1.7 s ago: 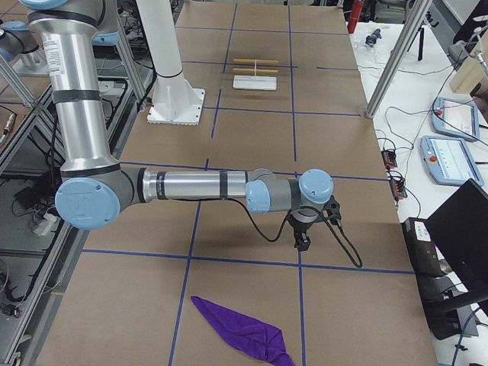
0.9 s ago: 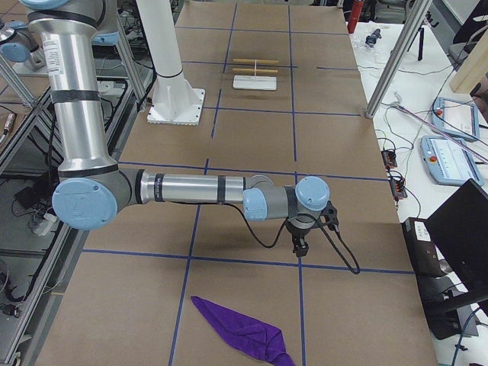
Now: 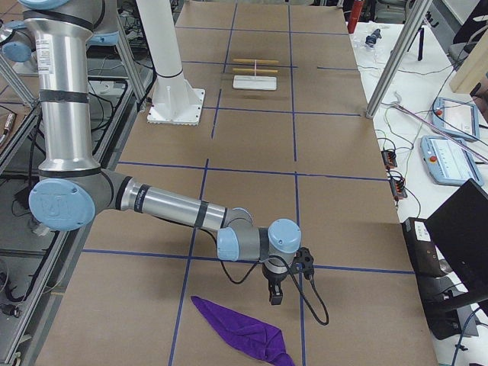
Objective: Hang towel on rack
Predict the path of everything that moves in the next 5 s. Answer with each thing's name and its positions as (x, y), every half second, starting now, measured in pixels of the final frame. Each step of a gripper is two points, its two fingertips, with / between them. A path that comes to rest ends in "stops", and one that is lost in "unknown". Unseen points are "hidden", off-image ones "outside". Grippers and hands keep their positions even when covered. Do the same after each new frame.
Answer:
purple towel: (246, 332) (246, 332) (246, 332) (246, 333) (246, 335) (266, 310) (304, 235) (306, 149) (292, 110) (281, 84) (274, 77)
left gripper: (275, 304)/(277, 300) (263, 318)/(264, 314) (250, 333)/(252, 328) (245, 339)/(246, 335) (249, 336)/(250, 332) (271, 299)/(272, 296) (308, 210)/(310, 208) (308, 123)/(309, 121) (296, 83)/(298, 81) (284, 57)/(286, 56) (274, 52)/(276, 51)

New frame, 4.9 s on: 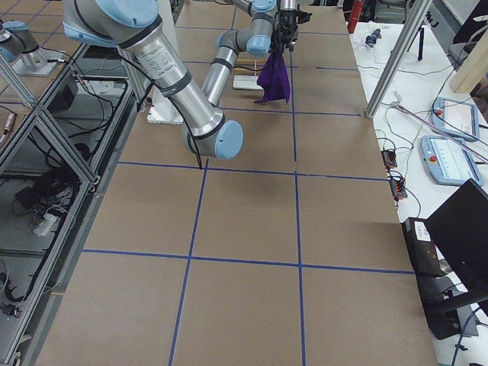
purple towel: (274, 77) (272, 78) (269, 80) (266, 81) (266, 81) (267, 81) (267, 77) (266, 71) (266, 64) hidden hidden
left gripper: (275, 52)/(277, 50) (272, 53)/(274, 51) (269, 53)/(270, 52) (266, 54)/(268, 53) (266, 54)/(268, 53) (265, 55)/(268, 53) (265, 65)/(268, 64) (265, 82)/(269, 81) (265, 100)/(269, 99) (267, 107)/(272, 106) (269, 141)/(275, 140)
right gripper: (283, 51)/(291, 50) (280, 52)/(288, 51) (276, 53)/(285, 52) (274, 53)/(282, 53) (272, 54)/(278, 54) (271, 54)/(275, 54) (269, 49)/(272, 49) (268, 41)/(271, 41) (266, 32)/(269, 32) (265, 31)/(270, 31) outside

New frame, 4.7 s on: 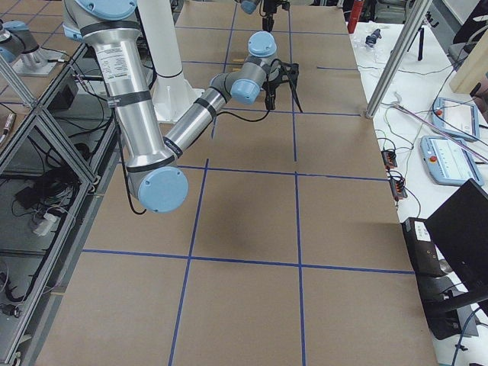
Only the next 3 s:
left gripper: (268, 110)/(273, 109) (271, 165)/(276, 164) (274, 219)/(280, 218) (277, 266)/(283, 265) (279, 265)/(286, 264) (281, 264)/(288, 262) (282, 263)/(290, 262)

